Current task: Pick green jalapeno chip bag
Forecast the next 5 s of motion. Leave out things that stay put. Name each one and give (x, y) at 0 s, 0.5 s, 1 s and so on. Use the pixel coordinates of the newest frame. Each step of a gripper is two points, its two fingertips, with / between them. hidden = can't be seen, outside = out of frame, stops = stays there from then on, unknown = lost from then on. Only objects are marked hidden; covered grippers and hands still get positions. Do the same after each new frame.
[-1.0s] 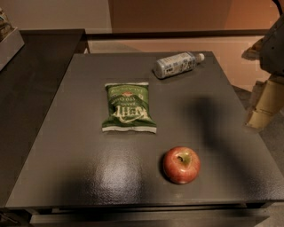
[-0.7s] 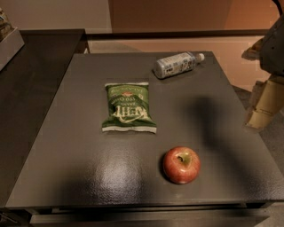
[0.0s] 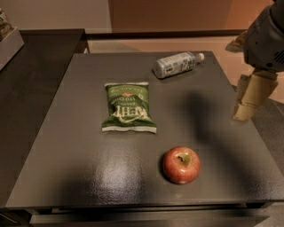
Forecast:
robot gripper with beige fingers: (237, 122)/(227, 49) (212, 115)/(196, 43) (189, 110)/(166, 42) (172, 112)/(145, 48) (157, 117)/(128, 59) (149, 122)/(121, 68) (145, 125)/(119, 74) (143, 128)/(120, 78) (140, 130)/(121, 82) (137, 127)/(126, 90) (137, 120)/(130, 97)

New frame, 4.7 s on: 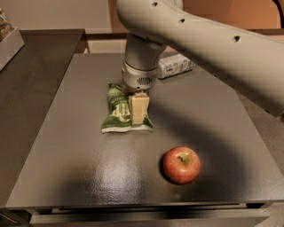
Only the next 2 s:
green jalapeno chip bag: (128, 109) (128, 104) (129, 94) (131, 82) (133, 70)
robot gripper with beige fingers: (137, 125)/(128, 94) (137, 118)/(131, 98) (138, 107)/(134, 92) (140, 95)/(136, 80) (142, 82)/(138, 68)

